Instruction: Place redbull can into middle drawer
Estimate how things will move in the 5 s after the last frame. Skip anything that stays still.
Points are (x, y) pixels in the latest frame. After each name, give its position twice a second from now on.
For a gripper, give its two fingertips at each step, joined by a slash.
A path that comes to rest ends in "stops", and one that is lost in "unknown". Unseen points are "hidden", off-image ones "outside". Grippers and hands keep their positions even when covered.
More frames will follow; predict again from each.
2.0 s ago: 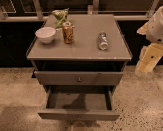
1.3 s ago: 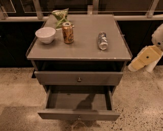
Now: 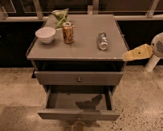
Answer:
robot gripper with yellow fingers: (124, 58)/(155, 43) (122, 53)/(154, 44) (119, 49)/(152, 45) (107, 44)/(138, 42) (109, 44)/(140, 42) (104, 45)/(132, 42) (98, 44)/(125, 41) (95, 44)/(122, 41) (95, 42)/(122, 40) (96, 41)/(124, 39) (95, 40)/(122, 39)

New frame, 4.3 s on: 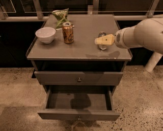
robot gripper with yellow fingers: (96, 41)/(123, 39) (96, 41)/(123, 39) (94, 40)/(121, 39) (89, 41)/(115, 39) (88, 42)/(113, 40) (89, 42)/(113, 40) (90, 42)/(114, 41) (89, 42)/(112, 40) (88, 41)/(111, 40) (92, 42)/(108, 40) (95, 41)/(106, 40)

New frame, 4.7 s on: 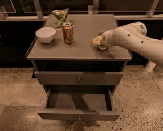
silver and blue Red Bull can: (102, 41) (101, 40) (102, 40) (103, 39) (103, 38) (106, 36) (109, 37) (111, 38) (109, 48) (106, 60) (103, 69)
robot gripper with yellow fingers: (94, 41)/(106, 40) (95, 41)/(105, 40) (97, 41)/(106, 39) (98, 40)/(107, 38) (99, 39)/(107, 37) (102, 38)/(111, 36) (105, 39)/(114, 36) (106, 40)/(115, 37) (104, 49)/(113, 47) (101, 61)/(111, 58) (98, 69)/(108, 67)

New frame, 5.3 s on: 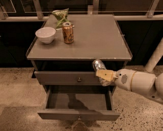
silver and blue Red Bull can: (102, 73) (98, 88) (94, 100) (92, 103) (93, 103) (93, 104) (93, 104) (92, 104) (91, 104) (90, 104) (90, 100)
robot gripper with yellow fingers: (97, 73)/(107, 71) (94, 88)/(103, 86) (90, 100)/(98, 99) (88, 103)/(96, 102) (89, 103)/(97, 102) (89, 103)/(97, 102) (89, 102)/(97, 102) (88, 102)/(95, 102) (87, 102)/(94, 102) (86, 102)/(94, 102) (86, 99)/(93, 99)

